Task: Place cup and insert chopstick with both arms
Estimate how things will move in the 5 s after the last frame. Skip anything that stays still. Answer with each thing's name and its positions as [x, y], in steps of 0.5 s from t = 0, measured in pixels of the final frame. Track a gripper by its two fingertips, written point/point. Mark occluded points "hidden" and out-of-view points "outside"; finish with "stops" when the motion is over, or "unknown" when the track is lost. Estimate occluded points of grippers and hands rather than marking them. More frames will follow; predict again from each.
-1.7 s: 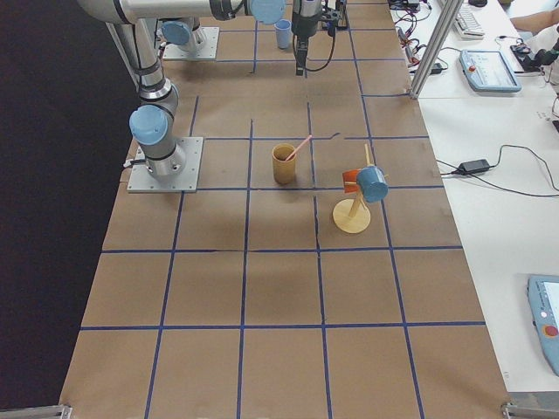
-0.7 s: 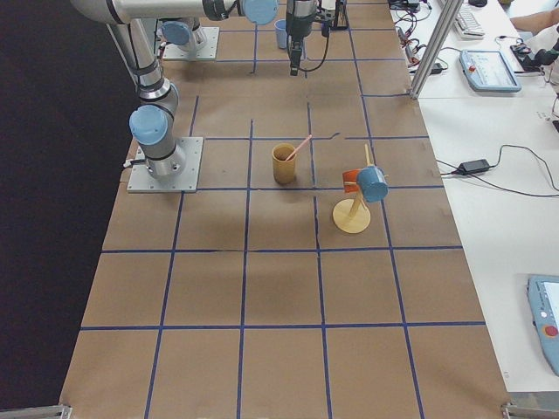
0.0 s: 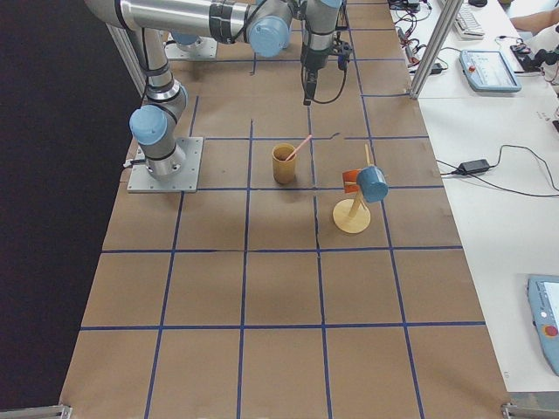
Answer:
light blue cup: hidden hidden hidden [283, 34] [283, 34] [283, 34] [283, 34] [282, 33] [285, 26] [288, 20] [291, 18]
robot's left gripper: outside outside outside [282, 2]/[282, 11] [279, 14]/[279, 23] [279, 20]/[278, 26] [279, 23]/[279, 25] [280, 23]/[280, 24] [282, 18]/[282, 19] [286, 5]/[286, 5] [286, 6]/[287, 6]
robot's right gripper: [308, 88]/[307, 107] [312, 115]/[314, 135] [309, 126]/[311, 147] [303, 128]/[305, 149] [302, 130]/[304, 149] [304, 131]/[305, 149] [302, 136]/[302, 148] [301, 139]/[301, 146] stops

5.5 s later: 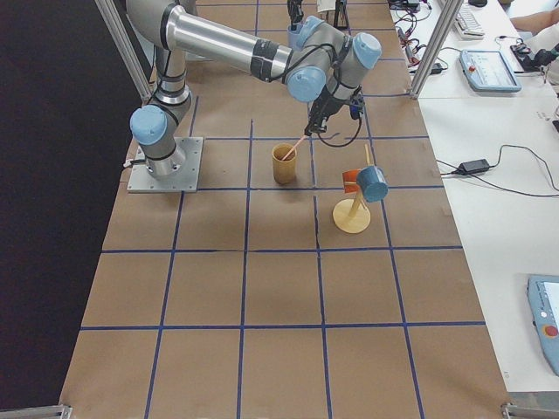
light blue cup: [296, 38] [303, 56] [309, 75] [309, 78] [309, 80] stops
pink chopstick: [295, 147] [308, 122] [321, 98] [320, 87] [318, 76] [316, 65] [314, 60] [312, 59] [310, 66] [309, 71] [310, 74]
robot's left gripper: [290, 26]/[291, 27] [301, 48]/[302, 48] [304, 62]/[305, 63] [305, 70]/[305, 71] [304, 63]/[310, 70] [301, 34]/[308, 44] [293, 2]/[298, 12] outside outside stops
robot's right gripper: [306, 134]/[306, 136] [317, 111]/[317, 113] [327, 77]/[328, 79] [333, 47]/[333, 49] [327, 47]/[327, 49] [318, 47]/[318, 49] [314, 40]/[314, 42] [313, 39]/[313, 41] [311, 47]/[311, 49] [311, 54]/[311, 56] [313, 57]/[313, 60]

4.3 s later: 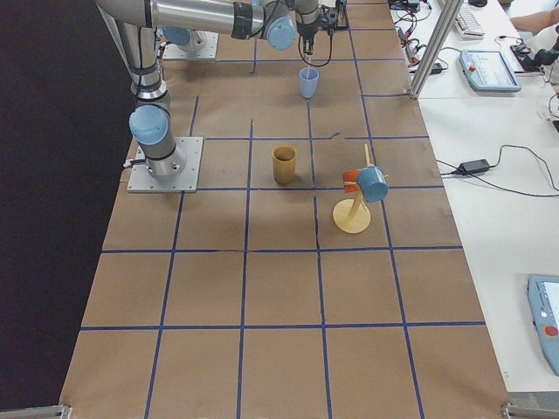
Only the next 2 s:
robot's right gripper: [311, 52]/[310, 54] [312, 57]/[312, 59] [316, 50]/[315, 62] [318, 47]/[317, 67] [306, 63]/[304, 82]

